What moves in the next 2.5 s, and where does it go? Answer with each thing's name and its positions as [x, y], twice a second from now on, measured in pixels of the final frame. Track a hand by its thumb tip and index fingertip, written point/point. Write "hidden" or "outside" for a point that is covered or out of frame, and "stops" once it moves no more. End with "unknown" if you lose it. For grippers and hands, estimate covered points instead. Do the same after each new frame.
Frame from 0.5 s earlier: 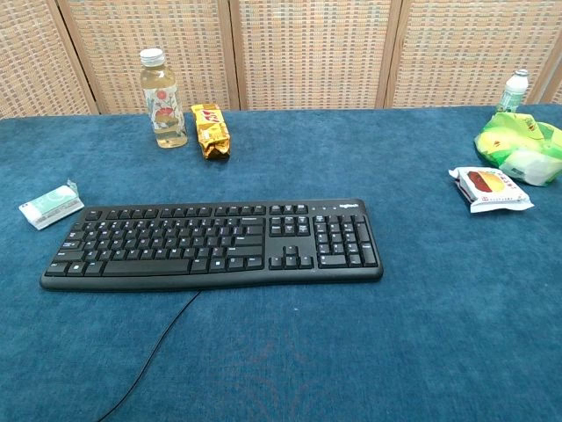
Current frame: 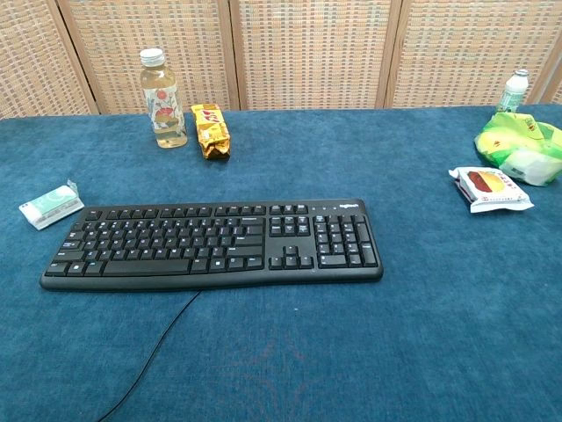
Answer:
five-fingered robot hand: outside [0, 188]/[5, 156] [67, 212]/[99, 195] [93, 221]/[124, 207] [91, 210]/[119, 193] [62, 151]/[87, 119]

